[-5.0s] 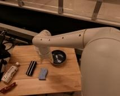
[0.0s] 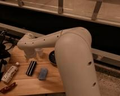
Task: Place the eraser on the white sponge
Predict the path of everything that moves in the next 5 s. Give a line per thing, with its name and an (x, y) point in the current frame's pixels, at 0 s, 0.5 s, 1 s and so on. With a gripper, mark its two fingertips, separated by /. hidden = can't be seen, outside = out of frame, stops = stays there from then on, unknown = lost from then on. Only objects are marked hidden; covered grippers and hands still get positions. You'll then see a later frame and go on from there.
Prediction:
robot's right gripper: (27, 63)/(39, 61) (26, 65)/(37, 63) (26, 66)/(37, 64) (25, 67)/(36, 65) (25, 68)/(36, 65) (26, 68)/(36, 66) (28, 67)/(38, 66) (30, 68)/(36, 67) (33, 68)/(34, 68) stops

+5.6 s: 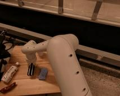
black striped eraser: (31, 69) (33, 70) (34, 70) (35, 71) (37, 71) (38, 71) (40, 72) (41, 72) (43, 73) stops
robot's right gripper: (32, 67)/(33, 67) (35, 66)/(36, 66) (43, 66)/(44, 66) (44, 68)/(45, 67) (45, 68)/(46, 68) (44, 68)/(45, 68) (44, 69)/(45, 69) (44, 69)/(45, 69) (44, 69)/(45, 69) (44, 69)/(45, 69) (43, 70)/(47, 69)

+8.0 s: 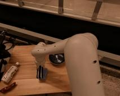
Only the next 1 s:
black striped eraser: (40, 72) (42, 73) (43, 74)
robot's right gripper: (38, 69)/(43, 68) (40, 70)/(46, 69) (38, 71)/(50, 69)

